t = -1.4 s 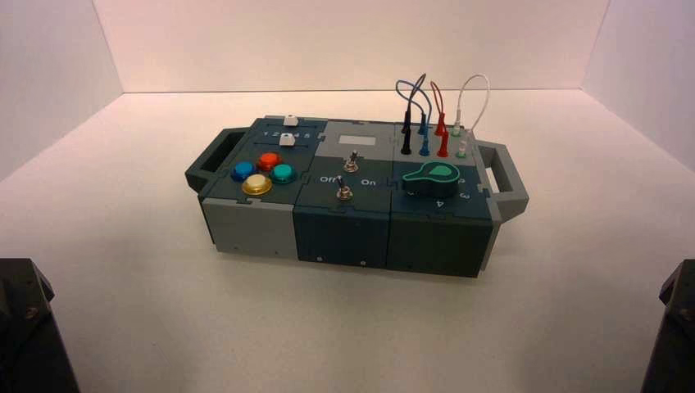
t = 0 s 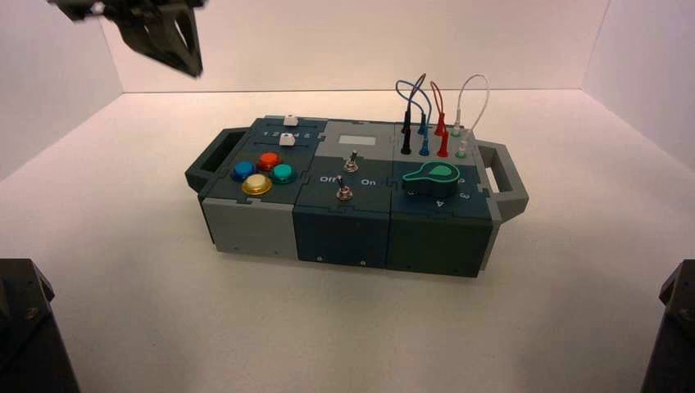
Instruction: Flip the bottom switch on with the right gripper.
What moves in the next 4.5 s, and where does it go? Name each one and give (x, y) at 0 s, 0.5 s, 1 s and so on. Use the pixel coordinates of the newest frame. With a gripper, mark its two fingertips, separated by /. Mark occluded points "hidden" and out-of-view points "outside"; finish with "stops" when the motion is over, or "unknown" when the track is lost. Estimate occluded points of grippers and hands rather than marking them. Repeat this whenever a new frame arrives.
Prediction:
left gripper: (194, 77)/(200, 75) (206, 118)/(211, 116) (217, 160)/(223, 157) (223, 165)/(228, 163) stops
right gripper: outside outside (357, 65)/(363, 67) (328, 98)/(333, 100) (311, 141)/(316, 142) (315, 168)/(320, 169) (316, 183)/(320, 183) (318, 189)/(323, 189) (324, 190)/(328, 190) (335, 187)/(339, 187)

